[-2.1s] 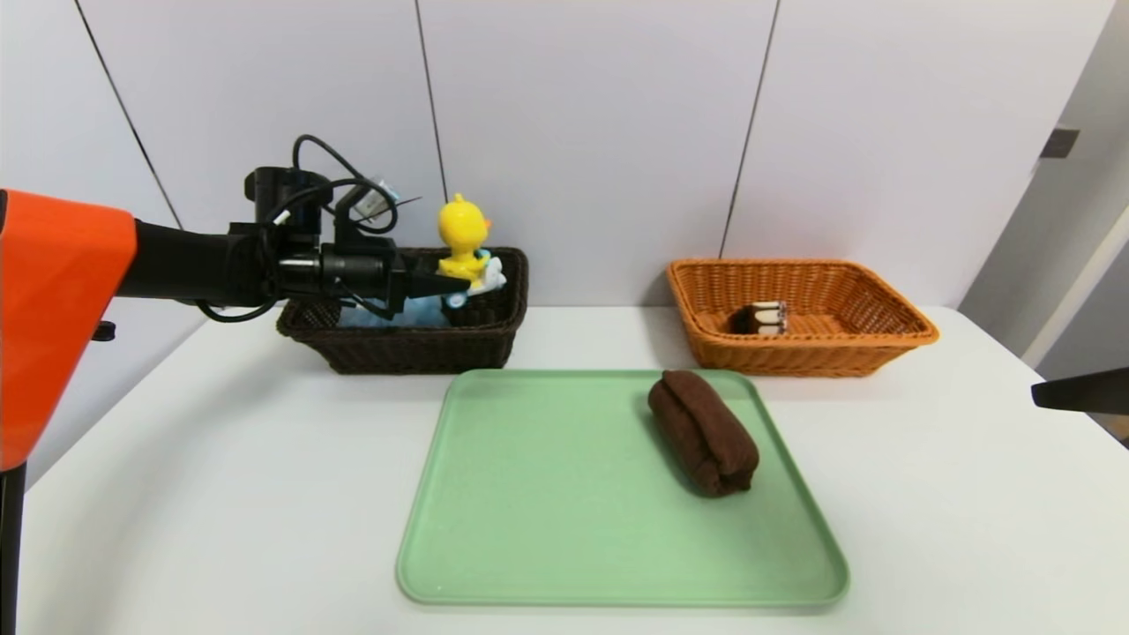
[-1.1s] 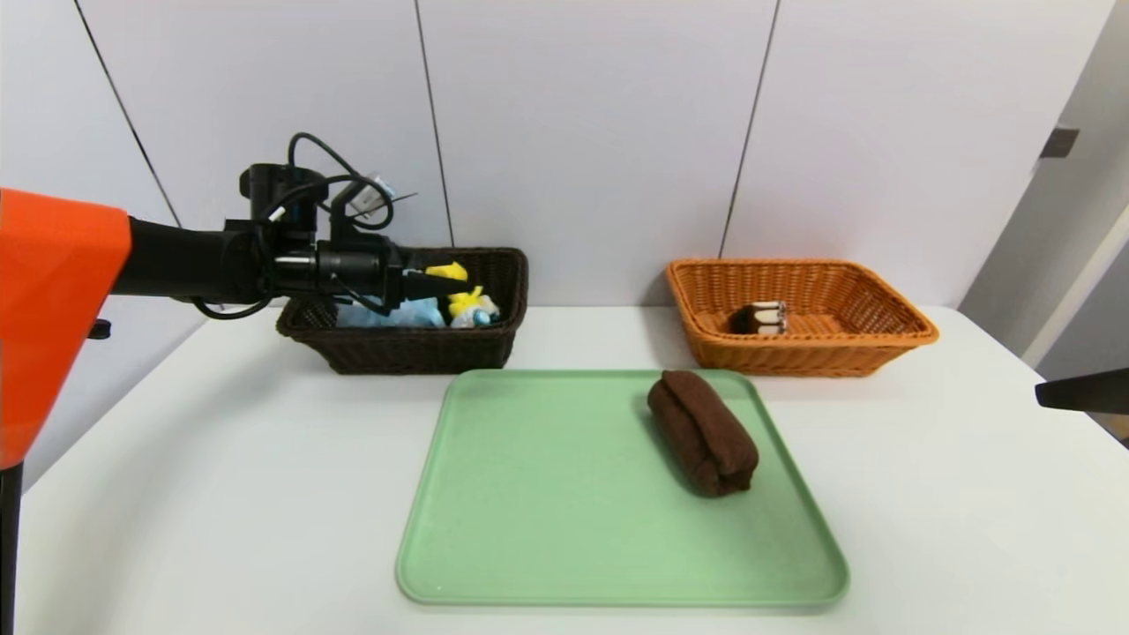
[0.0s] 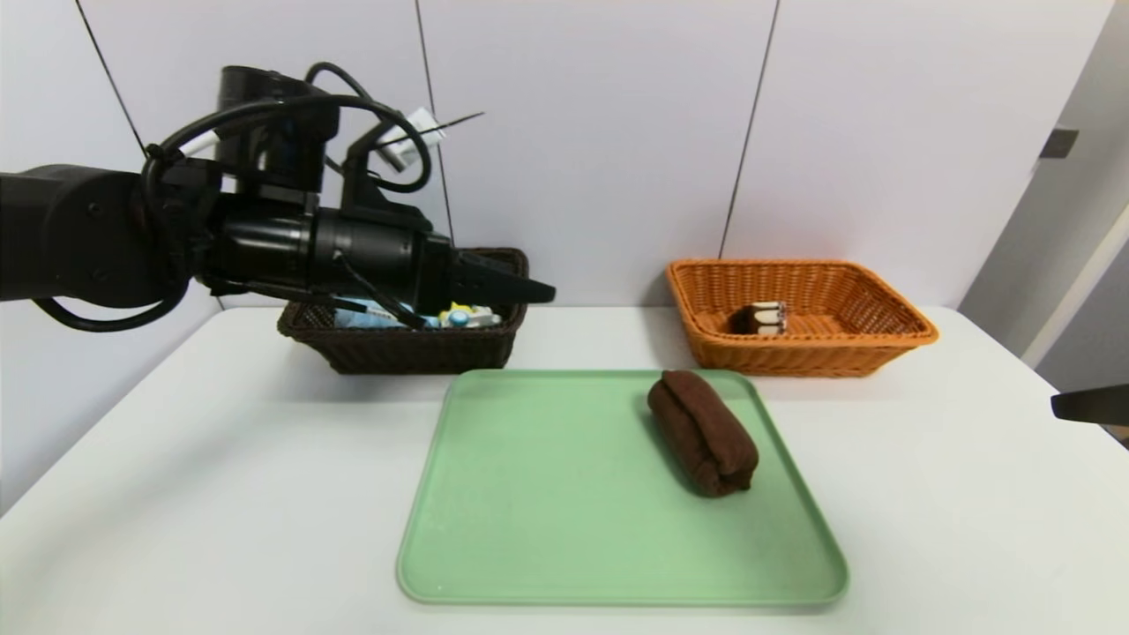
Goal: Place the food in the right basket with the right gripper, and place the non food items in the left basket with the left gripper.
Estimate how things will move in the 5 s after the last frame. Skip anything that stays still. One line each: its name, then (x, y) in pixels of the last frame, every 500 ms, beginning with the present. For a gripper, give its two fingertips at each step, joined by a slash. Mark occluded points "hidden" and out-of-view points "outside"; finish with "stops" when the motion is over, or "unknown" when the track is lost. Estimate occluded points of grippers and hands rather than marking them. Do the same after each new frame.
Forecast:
brown rolled towel: (702, 432) (702, 432) (702, 432) (708, 434) (710, 434) (708, 434) (710, 435) (713, 435) (713, 435) (696, 413) (625, 337)
robot's left gripper: (508, 270)/(547, 289) (589, 371)/(677, 408) (619, 379)/(712, 398) (638, 393)/(726, 410) (642, 402)/(729, 417) (642, 389)/(732, 402) (645, 387)/(737, 399) (664, 412)/(756, 428) (671, 421)/(750, 436) (701, 412)/(714, 414) (634, 331)/(647, 331)
robot's right gripper: (1073, 424)/outside (1078, 453)/outside (1078, 467)/outside (1075, 476)/outside (1076, 473)/outside (1078, 472)/outside (1076, 454)/outside (1078, 457)/outside (1076, 462)/outside (1078, 461)/outside (1075, 475)/outside

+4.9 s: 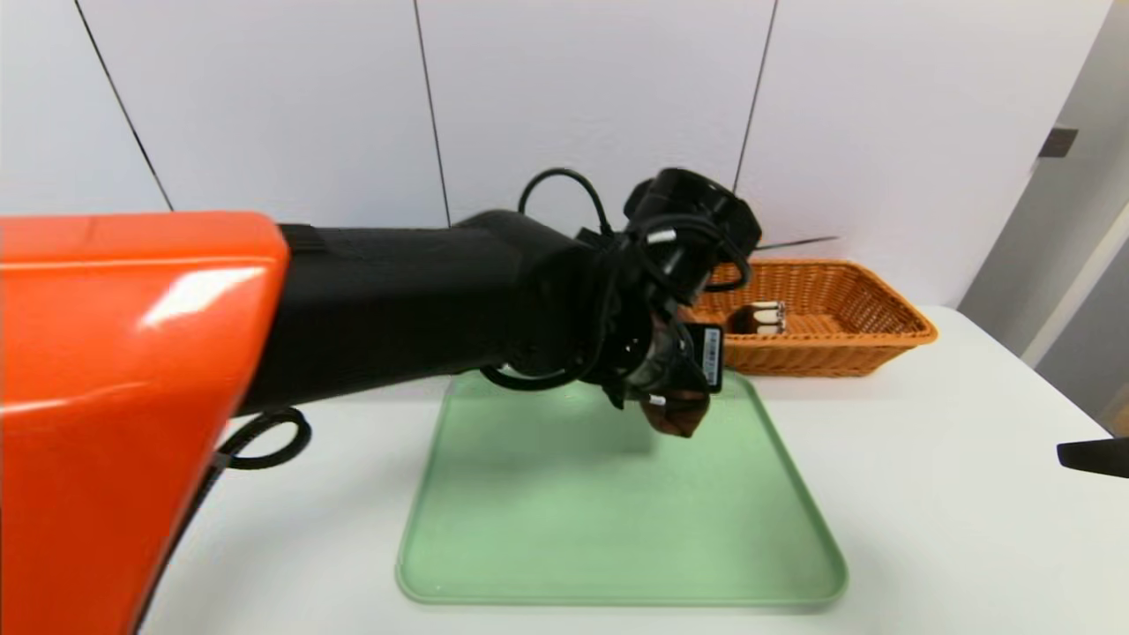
brown rolled towel: (667, 370) (523, 267) (451, 256) (472, 273) (482, 283) stops
robot's left gripper: (665, 362)/(678, 363) (505, 249)/(517, 248) (440, 245)/(450, 244) (459, 266)/(473, 264) (444, 261)/(492, 254) (391, 245)/(459, 229) (260, 293)/(356, 272) (45, 418)/(162, 390) outside/(28, 538) outside outside
robot's right gripper: (1076, 472)/outside (1069, 468)/outside (1067, 467)/outside (1068, 468)/outside (1068, 468)/outside (1087, 471)/outside outside outside outside stops

